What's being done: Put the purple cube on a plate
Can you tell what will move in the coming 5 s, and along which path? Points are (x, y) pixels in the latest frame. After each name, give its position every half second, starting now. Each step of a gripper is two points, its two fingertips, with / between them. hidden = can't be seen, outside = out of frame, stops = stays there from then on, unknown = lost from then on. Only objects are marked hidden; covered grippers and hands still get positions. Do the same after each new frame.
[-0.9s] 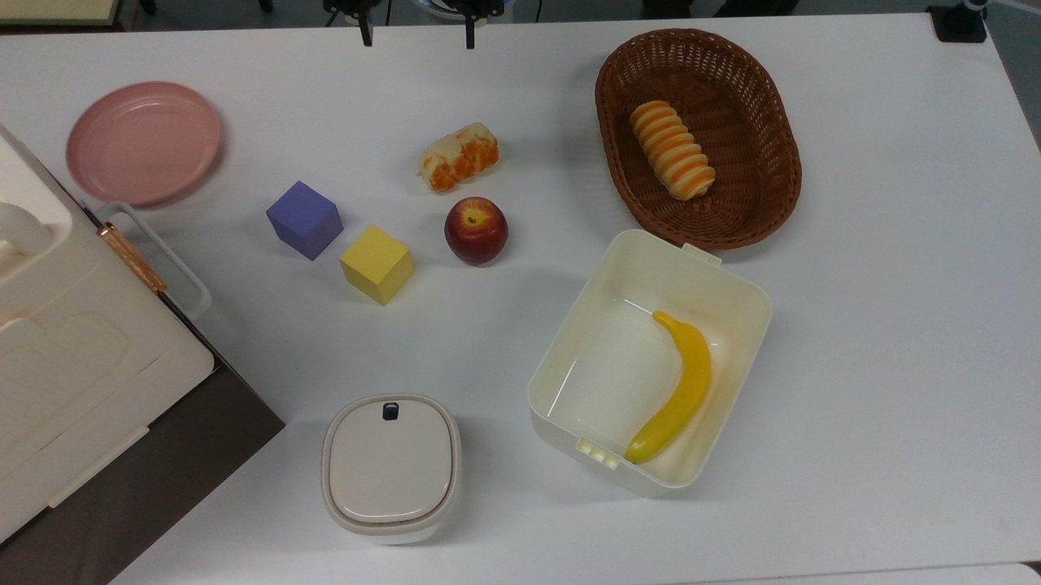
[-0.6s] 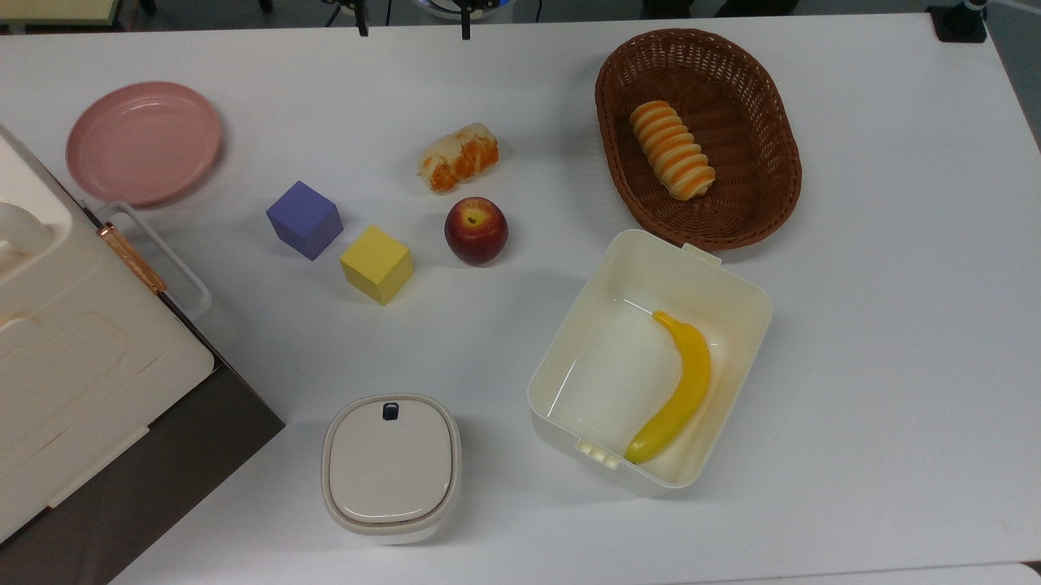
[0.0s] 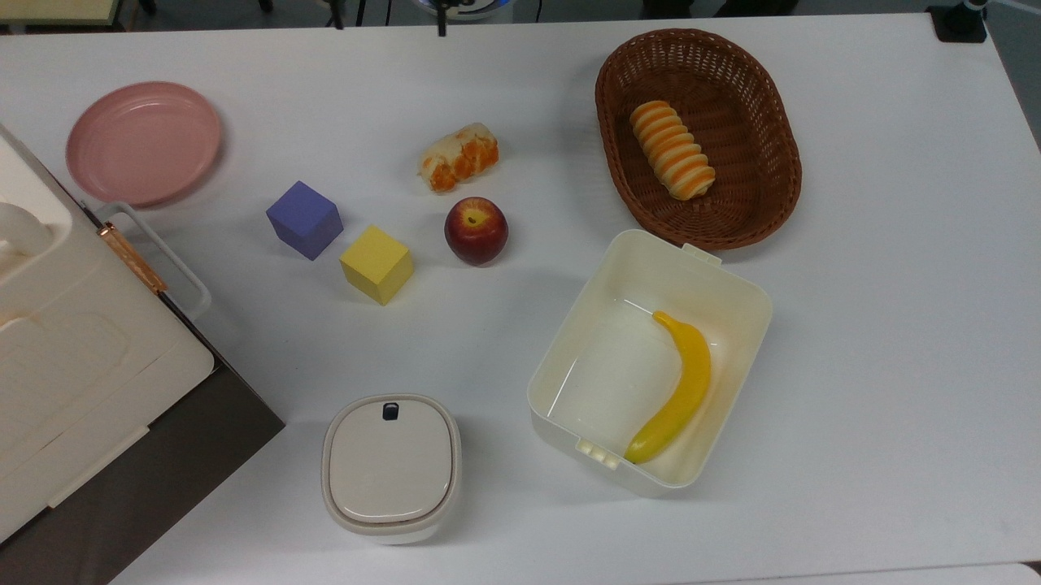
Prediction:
purple cube: (304, 219) (304, 219) (304, 219) (304, 219) (304, 220) (304, 221) (304, 224) (304, 224) (296, 222) (241, 209) (162, 142)
gripper: (346, 20)/(440, 26) (278, 15)/(369, 28) (260, 54)/(343, 71) (268, 117)/(343, 138) (250, 128)/(315, 156) (244, 168)/(304, 198) (259, 174)/(316, 205) (287, 195)/(344, 225) (282, 220)/(322, 241) (221, 207)/(262, 224) (138, 137)/(181, 150)

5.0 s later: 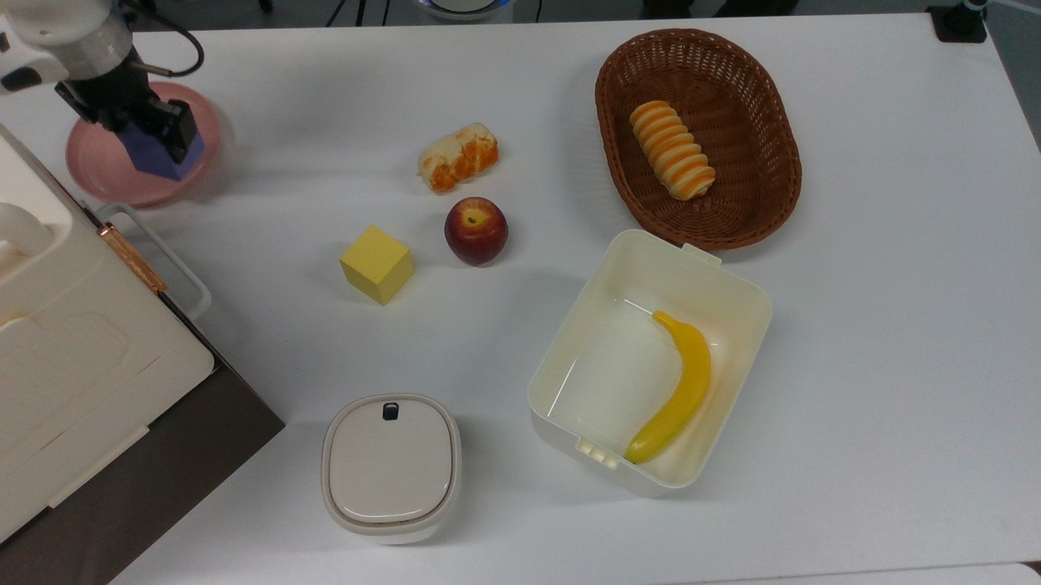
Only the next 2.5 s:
purple cube: (163, 145) (148, 98) (133, 127) (121, 136) (114, 141) (114, 141)
gripper: (139, 141)/(182, 154) (123, 96)/(163, 108) (91, 99)/(146, 117) (118, 131)/(188, 156) (318, 106)/(403, 118) (381, 76)/(471, 82)

